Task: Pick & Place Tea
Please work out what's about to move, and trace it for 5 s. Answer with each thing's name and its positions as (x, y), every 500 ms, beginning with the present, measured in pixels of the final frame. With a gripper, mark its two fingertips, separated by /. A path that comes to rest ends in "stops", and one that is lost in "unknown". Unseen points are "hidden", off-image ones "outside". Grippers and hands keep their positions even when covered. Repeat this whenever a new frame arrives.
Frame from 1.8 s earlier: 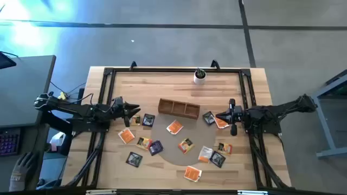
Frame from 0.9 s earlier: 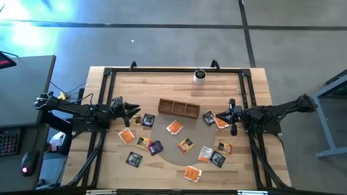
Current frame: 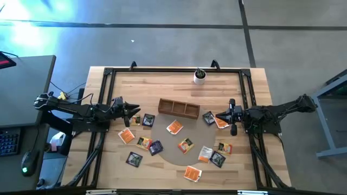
robot's left gripper: (139, 107)/(141, 110) (139, 107)/(141, 110) (139, 107)/(141, 110) (139, 106)/(140, 108) (139, 106)/(140, 108) (139, 106)/(140, 108) (139, 106)/(140, 108) (139, 106)/(140, 108) (139, 105)/(140, 107) (136, 100)/(138, 101) (139, 105)/(140, 107)
robot's right gripper: (216, 117)/(216, 116) (216, 117)/(216, 116) (216, 117)/(216, 116) (216, 117)/(216, 116) (216, 117)/(216, 116) (216, 117)/(216, 116) (216, 114)/(216, 113) (217, 107)/(217, 106) (218, 107)/(218, 105) (214, 110)/(215, 105) (204, 115)/(205, 111)

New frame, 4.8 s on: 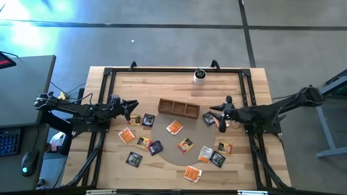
orange and white tea packet: (175, 127) (175, 127) (175, 127) (175, 127) (174, 127) (173, 128) (172, 128) (178, 122) (183, 116) (188, 110) hidden
robot's left gripper: (137, 102)/(139, 104) (141, 110)/(141, 112) (141, 111)/(141, 114) stops
robot's right gripper: (207, 113)/(209, 109) (188, 118)/(189, 113) (174, 131)/(174, 126) (176, 138)/(175, 134) (174, 136)/(174, 132) (175, 136)/(174, 132) (174, 135)/(173, 133) (173, 137)/(173, 137) (174, 119)/(174, 119) (186, 106)/(186, 106) (190, 105)/(190, 105)

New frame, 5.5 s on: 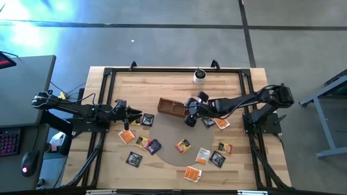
robot's right gripper: (187, 107)/(187, 107) (190, 108)/(190, 107) (195, 106)/(197, 103) (188, 110)/(189, 107) (185, 113)/(187, 109) (187, 112)/(189, 108) (188, 110)/(189, 110) (189, 108)/(189, 107) (187, 106)/(187, 106) (189, 102)/(190, 99) (191, 102)/(193, 98)

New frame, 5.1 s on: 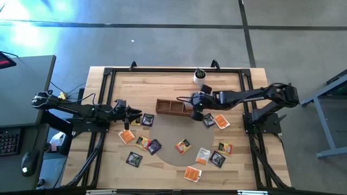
orange and white tea packet: (222, 122) (222, 122) (222, 122) (222, 122) (222, 122) (220, 122) (194, 119) (187, 112) (189, 108) stops
robot's right gripper: (192, 105)/(194, 101) (215, 118)/(217, 114) (219, 130)/(219, 126) (224, 130)/(225, 126) (222, 130)/(223, 127) (221, 129)/(222, 128) (195, 124)/(195, 123) (190, 112)/(190, 112) (195, 108)/(195, 108) (194, 103)/(194, 100) (195, 104)/(195, 101)

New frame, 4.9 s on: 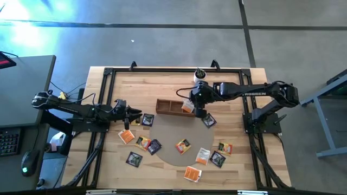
orange and white tea packet: (203, 156) (203, 156) (203, 156) (203, 156) (203, 156) (203, 159) (199, 155) (183, 136) (185, 110) (189, 109) (190, 108)
robot's right gripper: (193, 104)/(193, 100) (189, 110)/(189, 107) (190, 114)/(190, 114) (196, 143)/(196, 141) (200, 153)/(200, 147) (202, 153)/(202, 151) (201, 151)/(200, 150) (189, 123)/(189, 123) (190, 105)/(190, 105) (191, 102)/(191, 102) (190, 105)/(190, 105)

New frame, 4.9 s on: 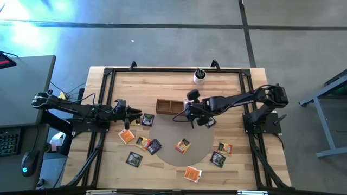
orange and white tea packet: (192, 174) (192, 174) (192, 174) (192, 174) (192, 174) (192, 174) (191, 174) (191, 174) (187, 169) (180, 133) (183, 108)
robot's right gripper: (192, 106)/(192, 106) (187, 107)/(186, 105) (178, 134)/(177, 131) (189, 168)/(187, 163) (205, 170)/(202, 166) (203, 172)/(199, 168) (202, 174)/(198, 171) (201, 175)/(198, 173) (194, 168)/(193, 168) (186, 127)/(186, 127) (191, 107)/(191, 107)

